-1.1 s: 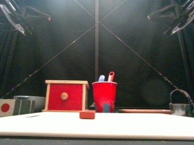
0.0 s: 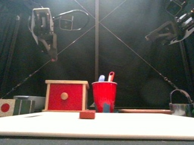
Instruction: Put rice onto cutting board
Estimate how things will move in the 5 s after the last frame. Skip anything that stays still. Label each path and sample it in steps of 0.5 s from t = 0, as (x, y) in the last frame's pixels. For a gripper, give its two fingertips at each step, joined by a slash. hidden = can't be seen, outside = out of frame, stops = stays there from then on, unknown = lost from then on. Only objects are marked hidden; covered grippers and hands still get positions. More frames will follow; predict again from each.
cream toy rice block: hidden hidden hidden hidden hidden hidden (73, 79) (95, 89) (124, 101) (133, 113) (133, 113)
left gripper: (54, 61)/(55, 60) (33, 67)/(35, 66) (0, 77)/(3, 78) (0, 89)/(1, 90) (6, 100)/(7, 98) (32, 92)/(43, 90) (59, 83)/(79, 82) (86, 92)/(108, 89) (113, 106)/(136, 100) (117, 105)/(140, 99) (100, 81)/(119, 76)
right gripper: (147, 40)/(145, 38) (147, 48)/(145, 45) (148, 52)/(147, 50) (149, 56)/(148, 54) (149, 56)/(148, 54) (150, 58)/(149, 56) (151, 60)/(150, 59) (152, 62)/(150, 60) (152, 64)/(151, 62) stops

